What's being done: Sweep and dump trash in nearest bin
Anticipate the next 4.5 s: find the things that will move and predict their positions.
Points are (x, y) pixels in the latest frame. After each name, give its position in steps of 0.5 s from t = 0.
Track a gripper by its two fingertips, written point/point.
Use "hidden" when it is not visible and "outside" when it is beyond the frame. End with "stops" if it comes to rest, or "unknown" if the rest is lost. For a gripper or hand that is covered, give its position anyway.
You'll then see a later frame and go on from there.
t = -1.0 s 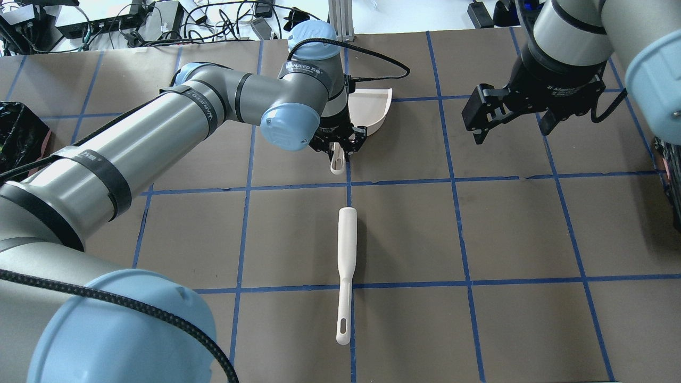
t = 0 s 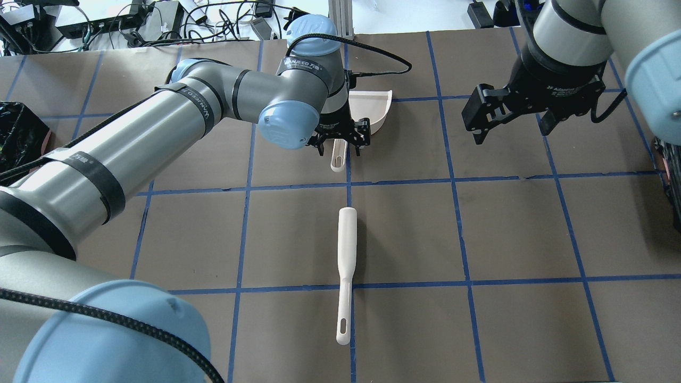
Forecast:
robot's left gripper: (323, 157)/(355, 157) (317, 145)/(356, 146) (301, 129)/(342, 130) (258, 114)/(302, 114) (204, 99)/(252, 95) (160, 101)/(216, 95) (144, 106)/(204, 99) (129, 110)/(189, 104) stops

